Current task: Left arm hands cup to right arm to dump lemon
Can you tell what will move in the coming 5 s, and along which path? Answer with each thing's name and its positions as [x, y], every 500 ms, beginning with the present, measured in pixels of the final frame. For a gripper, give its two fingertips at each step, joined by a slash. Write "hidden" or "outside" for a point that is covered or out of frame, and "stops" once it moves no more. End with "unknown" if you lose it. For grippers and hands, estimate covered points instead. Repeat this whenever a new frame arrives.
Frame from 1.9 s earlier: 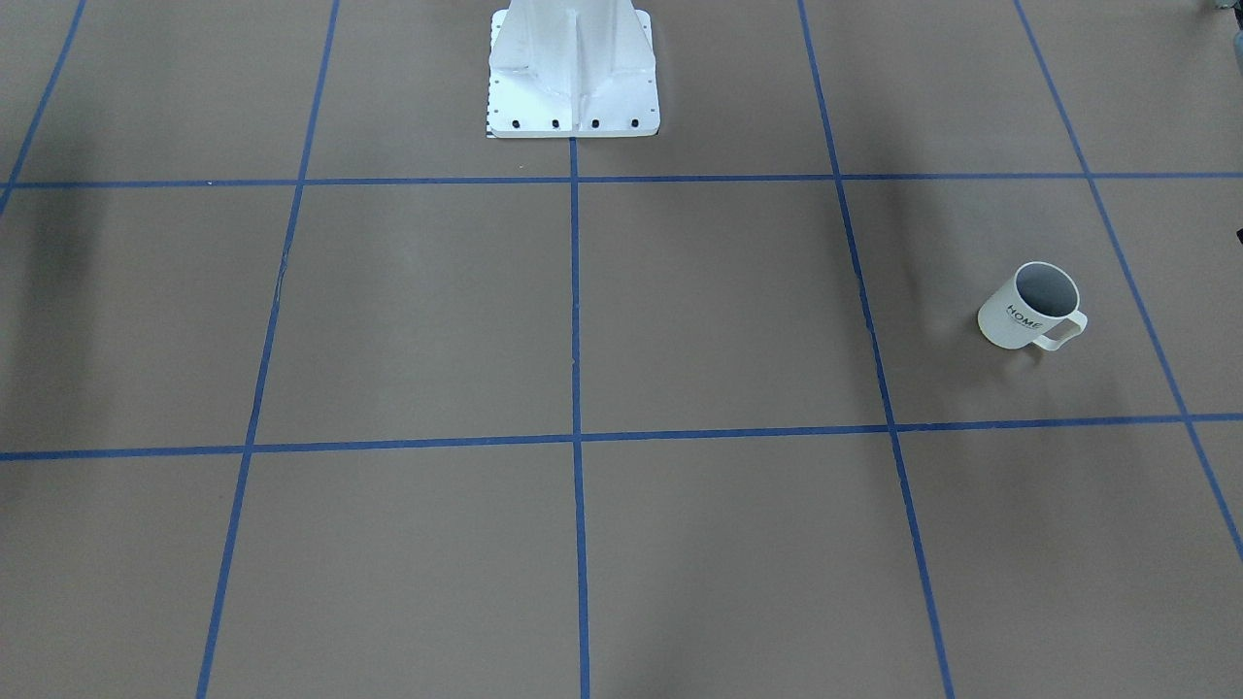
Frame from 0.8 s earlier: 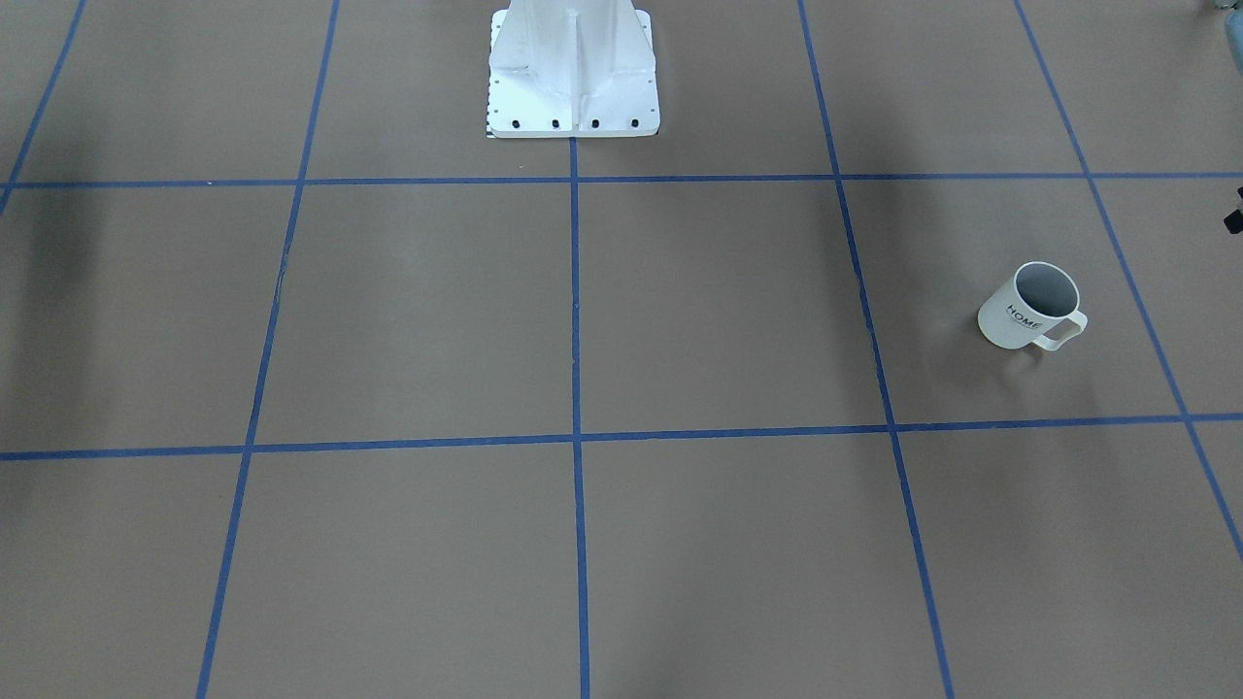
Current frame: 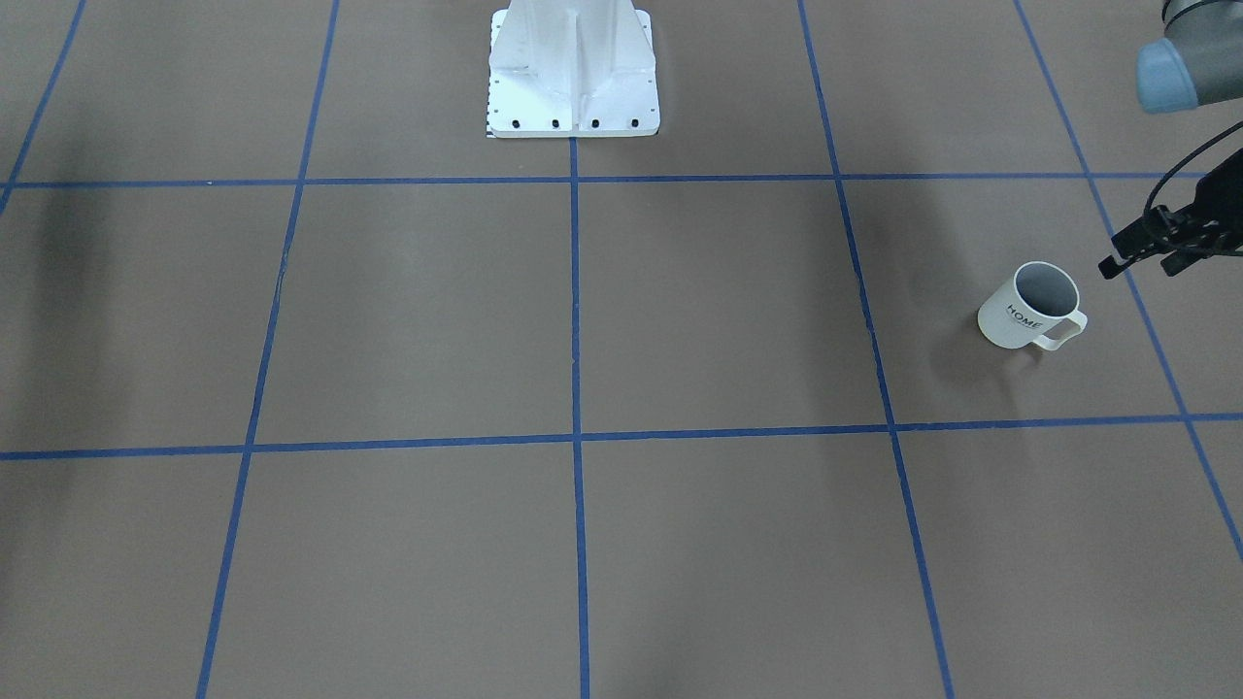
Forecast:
white mug: [1031, 307] [1031, 307] [1031, 307] [1013, 306] [977, 305] [941, 303] [855, 311] [752, 321] [667, 334] [629, 353] [603, 334]
yellow-green lemon: hidden hidden hidden hidden hidden hidden hidden hidden [660, 339] [622, 359] [598, 340]
robot's left gripper: [1165, 272]/[1106, 273] [1128, 298]/[1072, 307] [1101, 294]/[1046, 301] [1078, 291]/[1043, 295] [1049, 289]/[1047, 289] [991, 287]/[988, 287] [861, 276]/[858, 277] [756, 284]/[754, 286] [695, 305]/[692, 307] [653, 323]/[650, 325] [621, 306]/[618, 308]
robot's right gripper: outside outside outside outside outside [99, 328]/[22, 354] [207, 335]/[134, 364] [356, 321]/[278, 356] [478, 278]/[402, 314] [544, 238]/[470, 268] [578, 214]/[503, 243]

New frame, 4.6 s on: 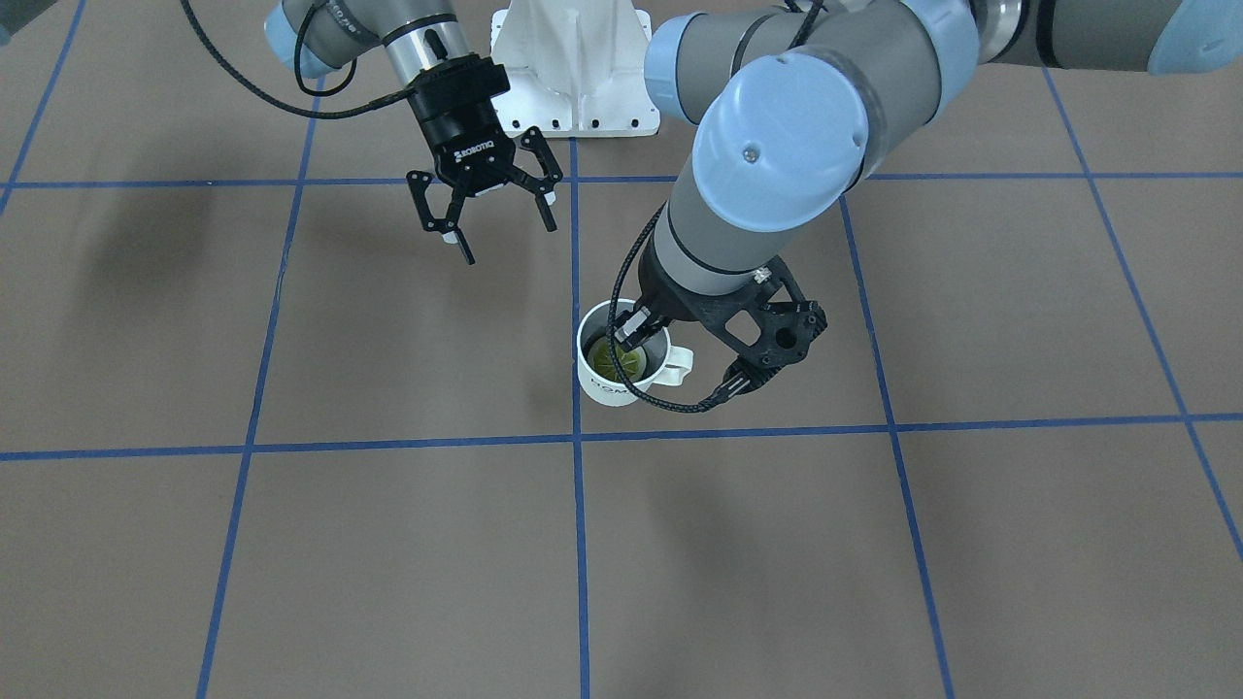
white mug: [625, 355] [601, 332] [576, 308] [564, 285] [557, 265] [551, 249] [547, 240] [546, 238] [547, 237] [548, 235] [537, 237]
yellow-green lemon: [618, 361] [596, 337] [574, 314] [563, 291] [557, 271] [552, 253] [548, 244] [548, 242] [548, 241] [548, 239] [538, 244]
robot's left gripper: [650, 322]/[647, 324] [619, 304]/[617, 306] [603, 279]/[601, 281] [589, 256]/[587, 257] [587, 238]/[584, 240] [582, 221]/[579, 223] [577, 209]/[575, 210] [576, 207]/[573, 208] [577, 204]/[570, 209] [614, 159]/[545, 195] [639, 148]/[563, 187]
robot's right gripper: [551, 233]/[477, 263] [578, 214]/[504, 243] [591, 228]/[517, 257] [592, 232]/[516, 260] [588, 238]/[511, 265] stops

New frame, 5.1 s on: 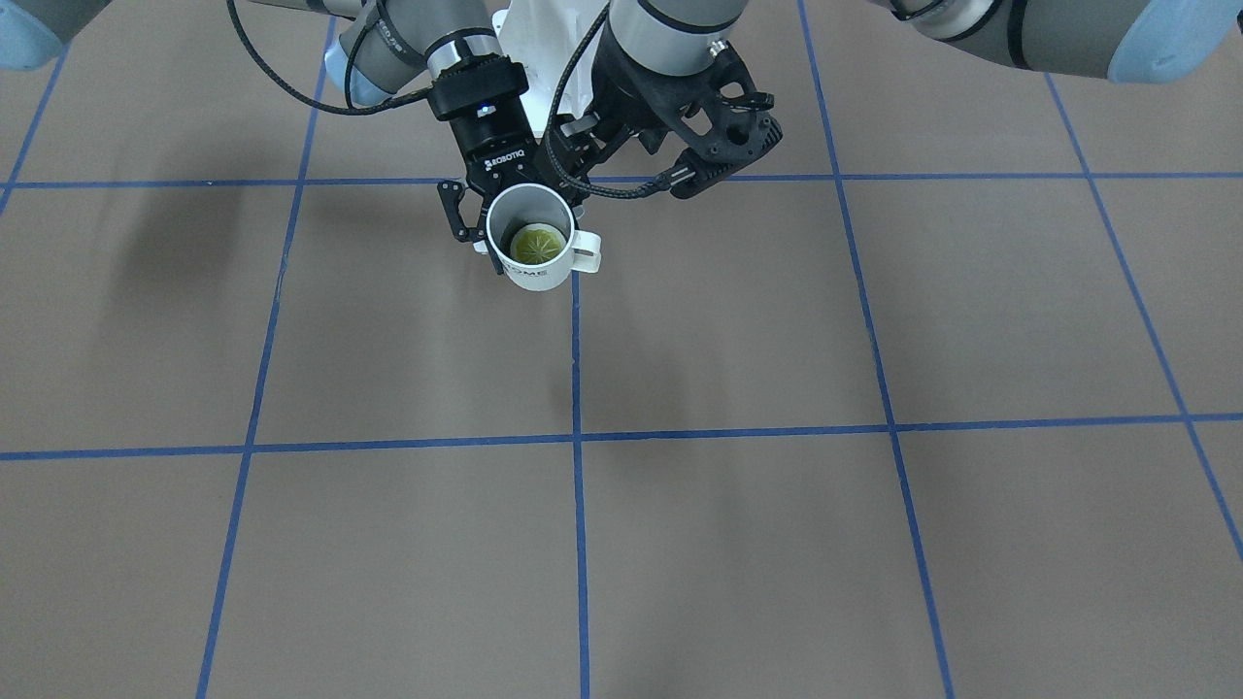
white mug: [534, 237] [448, 253] [344, 270] [204, 288] [75, 304] [16, 311] hidden hidden hidden hidden hidden
yellow-green lemon: [536, 245] [458, 260] [406, 270] hidden hidden hidden hidden hidden hidden hidden hidden
robot's left gripper: [644, 150]/[568, 189] [668, 166]/[594, 207] [673, 168]/[599, 211] [676, 172]/[603, 215] [678, 177]/[605, 220] [683, 182]/[611, 226] [678, 183]/[606, 226] [669, 178]/[599, 221] [672, 182]/[602, 225] [673, 178]/[603, 222] [673, 165]/[601, 209]
robot's right gripper: [577, 249]/[506, 275] [519, 261]/[447, 288] [386, 286]/[318, 309] [245, 311]/[178, 324] [121, 329]/[54, 331] [0, 329]/outside outside outside outside outside outside

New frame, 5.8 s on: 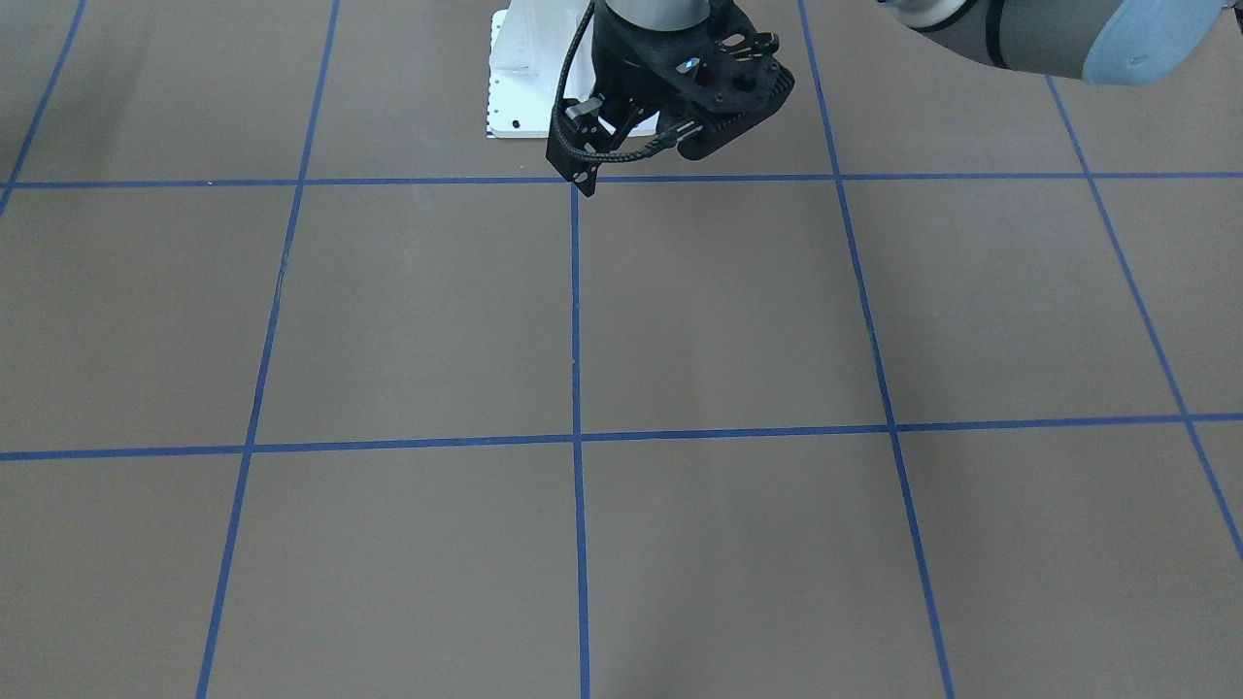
white mug: hidden hidden hidden hidden hidden hidden hidden hidden hidden [116, 497] [311, 418]
robot's left gripper: [663, 143]/[587, 188] [664, 147]/[588, 193] [663, 146]/[585, 191] [663, 146]/[586, 192] [663, 148]/[587, 194] [664, 153]/[588, 198] [664, 155]/[589, 200] [668, 162]/[594, 207] [666, 165]/[592, 210] [649, 194]/[574, 237] [638, 215]/[563, 257]
robot's right gripper: outside outside outside outside outside outside outside outside outside [173, 517]/[97, 513] [363, 444]/[280, 443]

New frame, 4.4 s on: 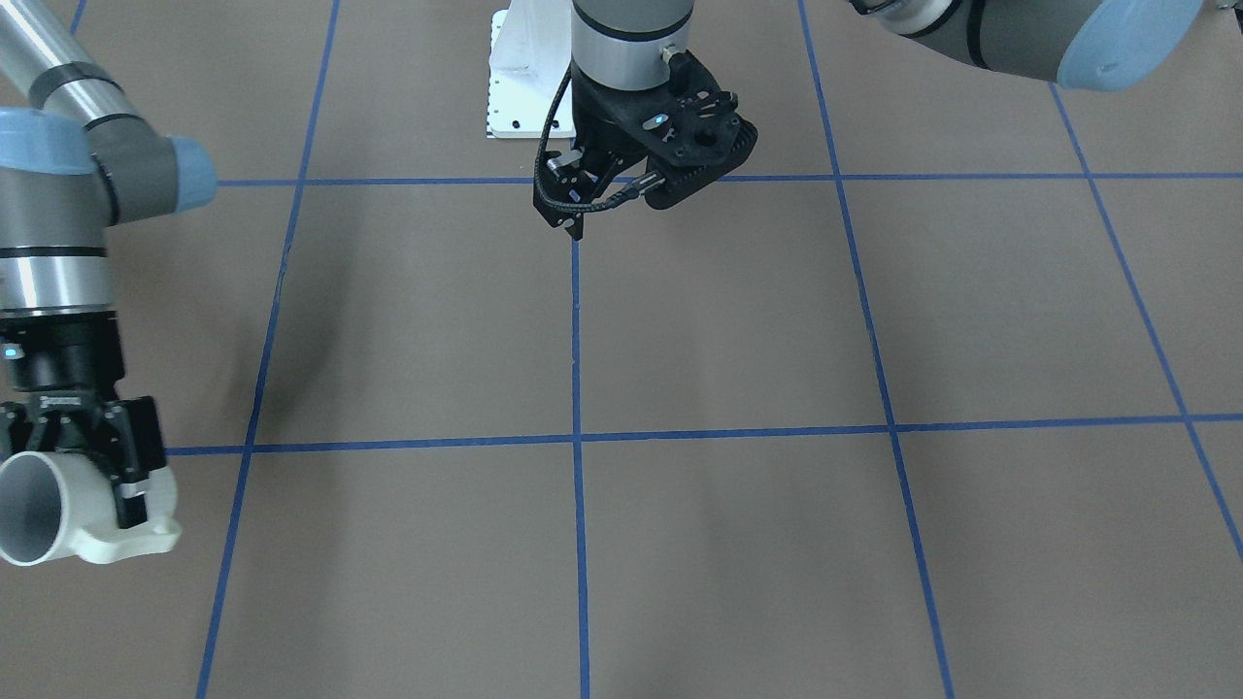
white mug: [82, 511] [284, 430] [381, 373] [465, 318] [487, 304] [507, 290] [527, 277] stops
robot's left gripper: [651, 188]/[576, 231] [641, 212]/[566, 254] [633, 233]/[554, 270] [628, 231]/[546, 263] [612, 229]/[533, 260] [599, 229]/[527, 258] [593, 230]/[529, 256] [585, 232]/[533, 253] [580, 235]/[539, 251] [579, 234]/[542, 249] [570, 238]/[552, 245]
robot's right gripper: [127, 525]/[59, 522] [341, 455]/[257, 454] [452, 392]/[371, 397] [509, 339]/[432, 348] [541, 308]/[467, 319] [563, 296]/[488, 308] [567, 289]/[493, 301] [575, 284]/[500, 297] stops

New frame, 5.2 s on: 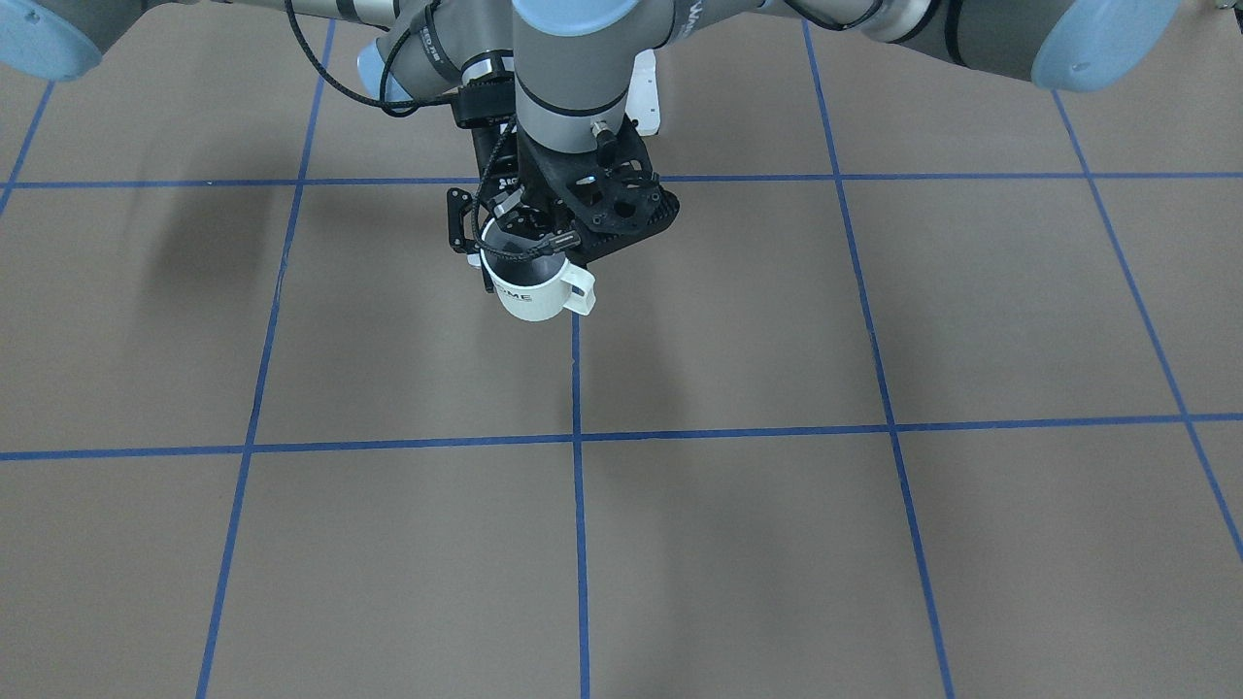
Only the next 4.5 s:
white mug: [530, 268] [530, 268] [531, 269] [577, 294] [654, 333] [754, 339] [871, 321] [988, 303] [1043, 303] [1046, 319]
robot's left gripper: [563, 239]/[556, 241] [562, 238]/[556, 241] [566, 240]/[562, 242] [590, 258]/[586, 260] [659, 299]/[655, 301] [813, 330]/[808, 331] [968, 314]/[964, 314] [1062, 290]/[1058, 290] [1086, 294]/[1082, 294] [1083, 311]/[1080, 312]
robot's right gripper: [579, 279]/[499, 293] [580, 276]/[496, 290] [572, 269]/[488, 284] [572, 256]/[489, 272] [570, 255]/[487, 271] [563, 270]/[480, 285] [528, 318]/[444, 335] [489, 357]/[404, 374] [413, 401]/[325, 422] [349, 414]/[259, 435]

